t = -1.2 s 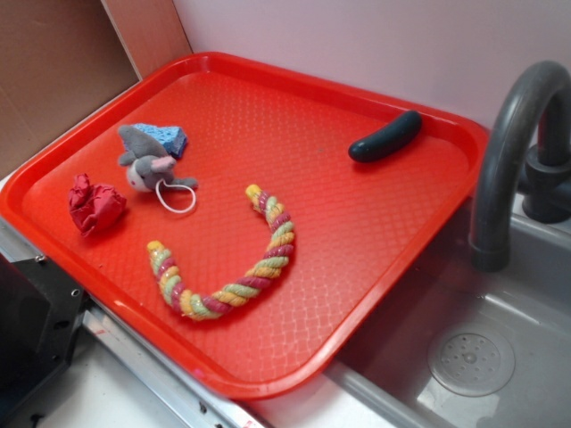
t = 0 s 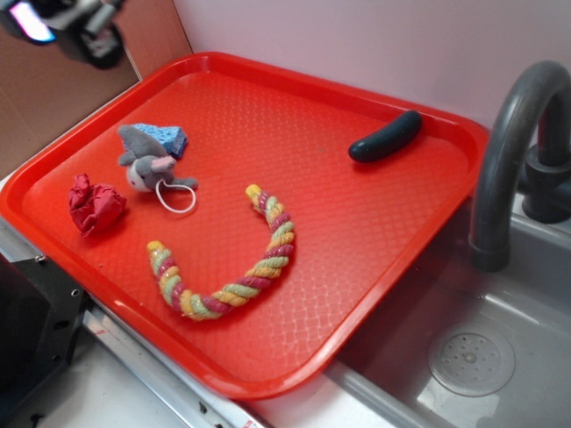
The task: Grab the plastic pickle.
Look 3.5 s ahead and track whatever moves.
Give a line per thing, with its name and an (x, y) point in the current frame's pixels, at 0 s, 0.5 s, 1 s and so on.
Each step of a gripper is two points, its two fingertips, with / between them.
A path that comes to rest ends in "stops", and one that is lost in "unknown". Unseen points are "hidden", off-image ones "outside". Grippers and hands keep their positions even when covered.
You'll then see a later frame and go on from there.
dark green plastic pickle: (386, 139) (386, 139) (386, 139) (389, 136) (393, 129) (353, 109) (283, 82) (227, 61)
robot's right gripper: (54, 23)/(103, 37) (202, 54)/(258, 77) (302, 66)/(351, 91) (349, 101)/(392, 127) (369, 124)/(404, 149) (378, 129)/(406, 150) (298, 105)/(329, 123) (180, 64)/(211, 75)

